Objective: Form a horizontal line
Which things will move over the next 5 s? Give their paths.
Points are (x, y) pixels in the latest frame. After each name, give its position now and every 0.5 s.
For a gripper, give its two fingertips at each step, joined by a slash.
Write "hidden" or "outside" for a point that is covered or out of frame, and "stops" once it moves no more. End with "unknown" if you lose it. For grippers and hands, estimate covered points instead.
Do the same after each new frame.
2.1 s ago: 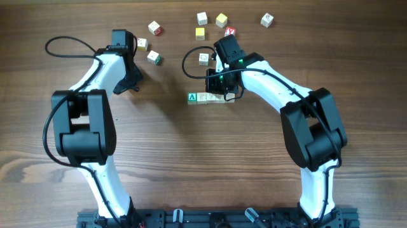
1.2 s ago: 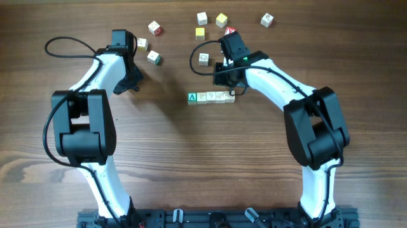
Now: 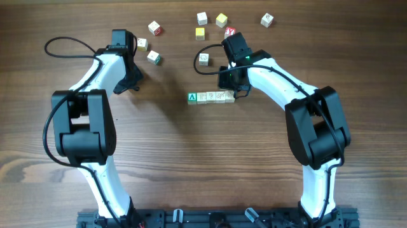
robot's right gripper: (227, 85)/(227, 85) (227, 85)/(227, 85) (227, 86)/(227, 86) (228, 87)/(228, 87) (227, 86)/(228, 86) (246, 91)/(246, 91) (239, 96)/(239, 96) (236, 96)/(236, 96) (232, 97)/(233, 97) (234, 96)/(234, 96) (226, 70)/(227, 70)

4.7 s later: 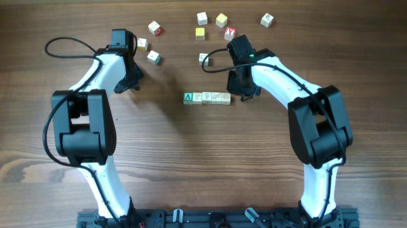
robot's right gripper: (239, 90)/(240, 90) (216, 71)/(216, 71) (202, 83)/(202, 83) (203, 88)/(203, 88) (203, 88)/(203, 88) (204, 89)/(204, 89) (204, 89)/(204, 89) (203, 88)/(203, 88) (202, 83)/(203, 83) (215, 84)/(215, 84) (207, 109)/(208, 109)

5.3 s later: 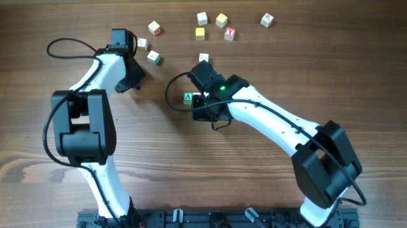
robot's right gripper: (202, 115)/(202, 115) (205, 123)/(205, 123) (207, 113)/(207, 113) (207, 113)/(207, 113) (207, 110)/(207, 110) (206, 110)/(207, 110) (205, 109)/(205, 109) stops

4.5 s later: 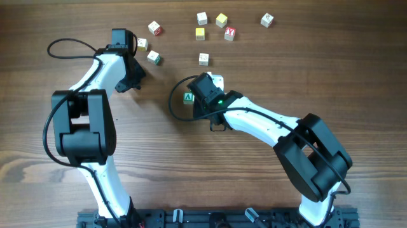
robot's right gripper: (205, 107)/(205, 107) (205, 106)/(205, 106) (205, 106)/(205, 106) (205, 105)/(205, 105) (206, 106)/(206, 106) (206, 108)/(206, 108) (206, 107)/(206, 107) (206, 107)/(206, 107) (206, 106)/(206, 106) (206, 106)/(206, 106) (208, 115)/(209, 115)

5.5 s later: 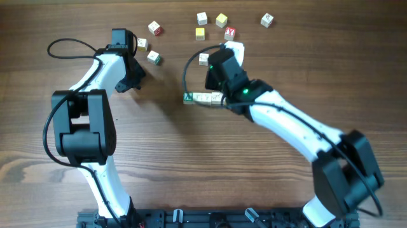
robot's right gripper: (217, 70)/(218, 70) (222, 66)/(222, 66) (218, 73)/(218, 73) (213, 81)/(214, 81) (214, 84)/(214, 84) (215, 83)/(215, 83) (216, 84)/(216, 84) (216, 86)/(216, 86) (216, 87)/(216, 87) stops

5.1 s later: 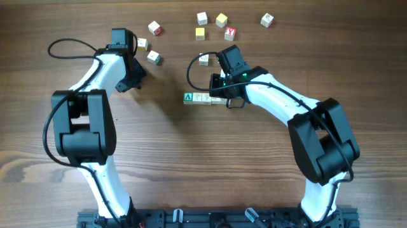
robot's right gripper: (215, 89)/(215, 89) (215, 90)/(215, 90) (215, 88)/(215, 89) (221, 87)/(221, 87) (223, 88)/(223, 88) stops

